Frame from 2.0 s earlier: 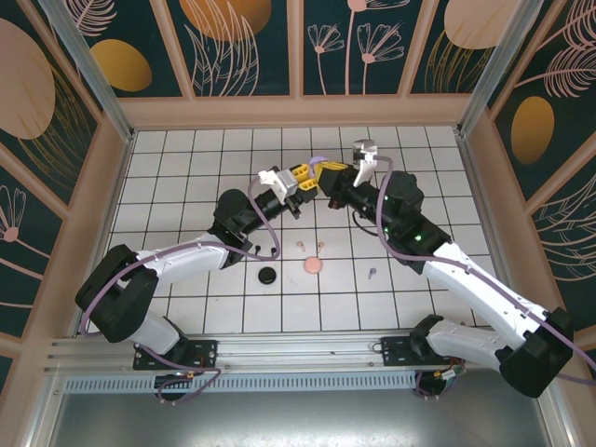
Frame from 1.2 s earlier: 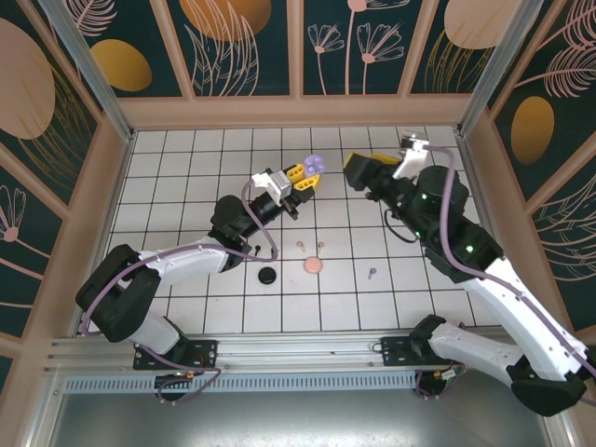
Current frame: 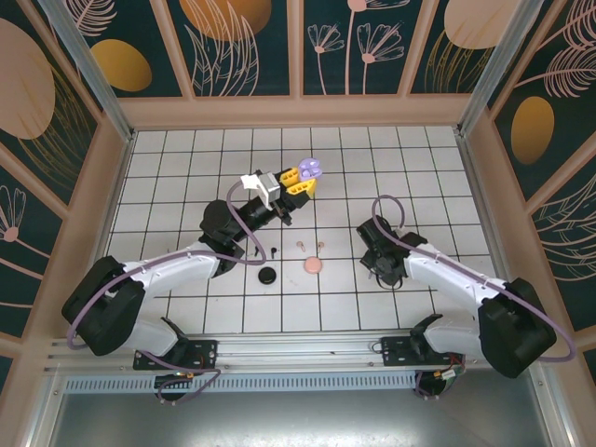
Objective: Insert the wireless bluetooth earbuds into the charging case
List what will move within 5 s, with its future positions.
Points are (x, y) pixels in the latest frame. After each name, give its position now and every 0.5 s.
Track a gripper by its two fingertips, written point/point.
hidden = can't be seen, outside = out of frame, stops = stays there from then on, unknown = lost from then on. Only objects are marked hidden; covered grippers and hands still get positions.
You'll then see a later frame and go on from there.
purple charging case: (310, 169) (310, 171) (310, 172) (310, 172) (311, 173) (312, 174) (312, 175) (314, 174) (321, 168) stops
robot's left gripper: (310, 173)/(313, 179) (310, 176)/(313, 181) (310, 177)/(314, 182) (310, 177)/(314, 183) (311, 178)/(315, 184) (312, 179)/(315, 185) (312, 179)/(315, 185) (314, 180)/(317, 185) (320, 173)/(323, 178) (322, 168)/(326, 173) (323, 167)/(326, 173)
robot's right gripper: (372, 261)/(385, 271) (368, 263)/(380, 271) (367, 266)/(377, 273) (367, 268)/(377, 274) (368, 268)/(378, 274) (369, 268)/(378, 273) (372, 268)/(376, 270) (369, 214)/(374, 217) (356, 140)/(360, 142) (332, 153)/(336, 154) (331, 155)/(335, 156)

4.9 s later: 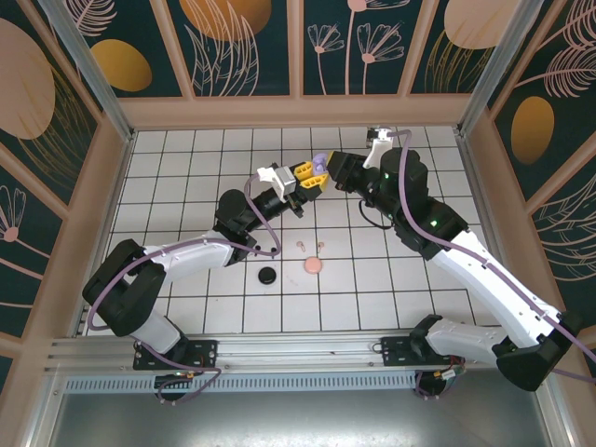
purple charging case: (321, 164) (322, 162) (325, 163) (327, 164) (332, 173) (333, 176) (328, 190) hidden (332, 210) stops
robot's left gripper: (322, 167)/(326, 173) (324, 166)/(327, 172) (325, 167)/(329, 173) (326, 168)/(329, 173) (330, 175)/(333, 180) (332, 176)/(335, 181) (326, 192)/(329, 193) (326, 207)/(331, 206) (309, 202)/(318, 200) (277, 151)/(294, 152) (248, 151)/(280, 153)
robot's right gripper: (331, 154)/(336, 155) (328, 159)/(331, 159) (319, 156)/(341, 158) (342, 127)/(358, 131) (327, 145)/(328, 145) (356, 170)/(366, 173) (362, 213)/(376, 221) (351, 215)/(366, 222) (339, 224)/(358, 230) (312, 260)/(333, 257) (305, 262)/(324, 256)

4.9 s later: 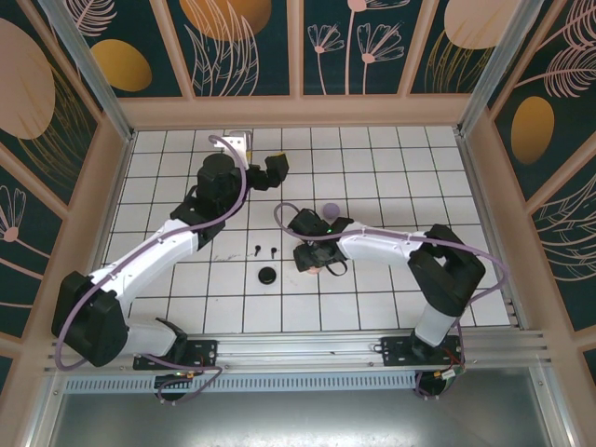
pink charging case: (313, 265) (313, 265) (312, 268) (313, 273) (313, 276) (317, 258) (324, 227) (331, 196) (320, 185) (314, 183) (311, 183)
robot's left gripper: (250, 152)/(281, 154) (243, 149)/(276, 152) (244, 150)/(276, 152) (244, 150)/(276, 149) (247, 150)/(278, 150) (250, 151)/(280, 151) (260, 160)/(288, 163) (280, 183)/(299, 190) (298, 189)/(305, 195) (305, 188)/(309, 192) (309, 186)/(313, 189)
robot's right gripper: (304, 261)/(324, 255) (303, 265)/(321, 258) (304, 266)/(317, 261) (304, 274)/(320, 268) (302, 277)/(320, 270) (305, 278)/(318, 273) (309, 247)/(323, 246) (332, 185)/(342, 194) (319, 175)/(326, 187) (313, 173)/(320, 186) (310, 173)/(317, 186)

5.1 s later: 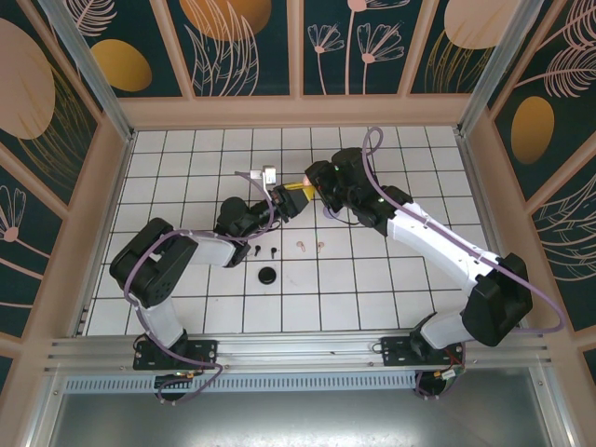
pink charging case: (311, 183) (311, 183) (311, 183) (316, 184) (322, 192) stops
robot's left gripper: (310, 186)/(313, 188) (310, 183)/(313, 184) (311, 182)/(312, 183) (312, 187)/(314, 188) (319, 194)/(320, 195) stops
robot's right gripper: (310, 173)/(317, 185) (310, 172)/(317, 184) (309, 170)/(319, 185) (338, 152)/(351, 171) (328, 190)/(347, 191) (325, 198)/(340, 197) (334, 196)/(348, 197) (338, 200)/(349, 200) (333, 198)/(340, 198) (331, 194)/(337, 194) (330, 191)/(331, 191)

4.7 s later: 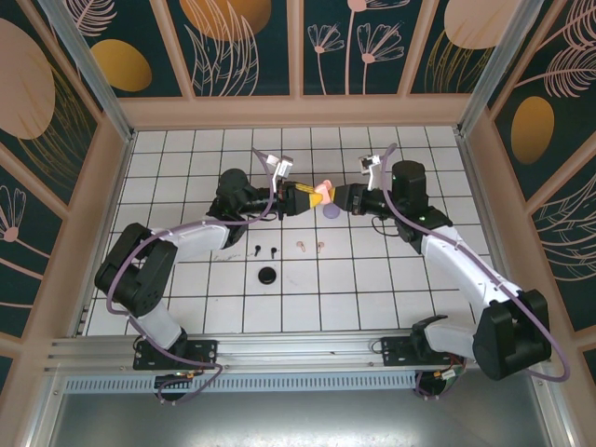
pink charging case: (324, 192) (328, 190) (331, 187) (325, 191) (313, 199) (311, 199) (310, 196) (297, 178) (284, 160) (266, 147) (246, 139)
robot's left gripper: (321, 195)/(321, 197) (320, 191)/(321, 196) (312, 175)/(318, 187) (312, 190)/(315, 204) (309, 200)/(311, 214) (309, 201)/(311, 214) (311, 201)/(312, 208) (312, 200)/(312, 203) (295, 175)/(298, 180) (262, 147)/(267, 151) (250, 142)/(256, 145)
robot's right gripper: (330, 192)/(334, 192) (330, 190)/(330, 190) (340, 187)/(340, 187) (335, 188)/(335, 188) (320, 200)/(321, 200) (319, 200)/(319, 200) (321, 199)/(321, 199) (319, 193)/(329, 188) (331, 182)/(350, 179) (303, 227)/(318, 227) (294, 237)/(307, 234)

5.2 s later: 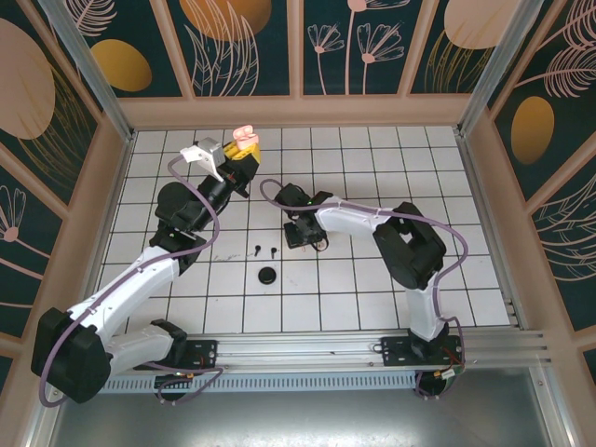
pink charging case: (246, 138) (246, 138) (247, 141) (248, 143) (253, 153) (261, 161) (267, 159) stops
robot's left gripper: (249, 142)/(255, 145) (249, 142)/(255, 145) (249, 142)/(255, 145) (250, 142)/(255, 145) (257, 159)/(262, 164) (261, 165)/(267, 170) (272, 161)/(277, 167) stops
robot's right gripper: (295, 241)/(308, 238) (296, 243)/(306, 240) (296, 245)/(303, 242) (300, 241)/(304, 239) (309, 188)/(313, 187) (308, 142)/(313, 142) (287, 139)/(291, 137) (270, 149)/(274, 147) stops

